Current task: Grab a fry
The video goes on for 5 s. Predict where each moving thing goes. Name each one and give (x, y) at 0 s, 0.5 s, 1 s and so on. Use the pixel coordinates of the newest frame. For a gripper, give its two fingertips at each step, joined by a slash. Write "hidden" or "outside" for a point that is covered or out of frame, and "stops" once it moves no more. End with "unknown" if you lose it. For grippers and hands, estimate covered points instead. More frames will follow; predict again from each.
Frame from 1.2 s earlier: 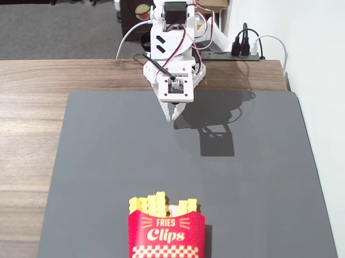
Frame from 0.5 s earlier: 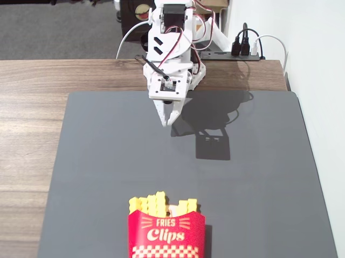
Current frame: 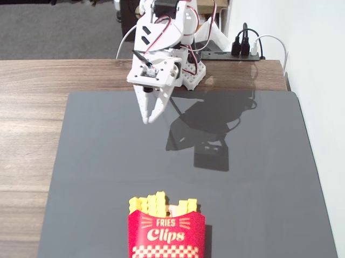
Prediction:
red fries carton: (167, 238) (167, 238) (167, 238) (162, 239) (158, 240) (155, 240) stops
yellow crinkle fry: (137, 227) (137, 227) (137, 227) (135, 227) (132, 228) (130, 228) (129, 227) (130, 222) (133, 208) (143, 188) (157, 168)
yellow crinkle fry: (144, 227) (144, 227) (144, 227) (141, 228) (139, 229) (137, 229) (136, 229) (136, 225) (138, 216) (140, 207) (137, 205)
gripper: (149, 123)/(149, 123) (124, 131)/(129, 132) (114, 155)/(135, 160) (122, 195)/(144, 198) (126, 209)/(145, 211) (129, 212)/(134, 212) (131, 206)/(135, 207) (131, 204)/(135, 205) (135, 188)/(139, 188) (144, 164)/(148, 165) (155, 140)/(159, 141)

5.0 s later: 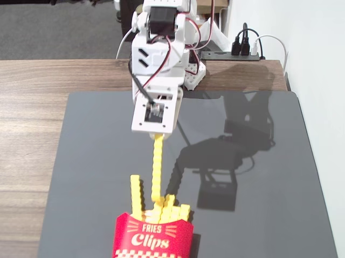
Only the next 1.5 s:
yellow crinkle fry: (157, 168) (150, 128) (150, 117) (150, 109)
gripper: (155, 140)/(159, 141) (150, 104)/(154, 104) (147, 81)/(151, 82) (147, 84)/(152, 84)

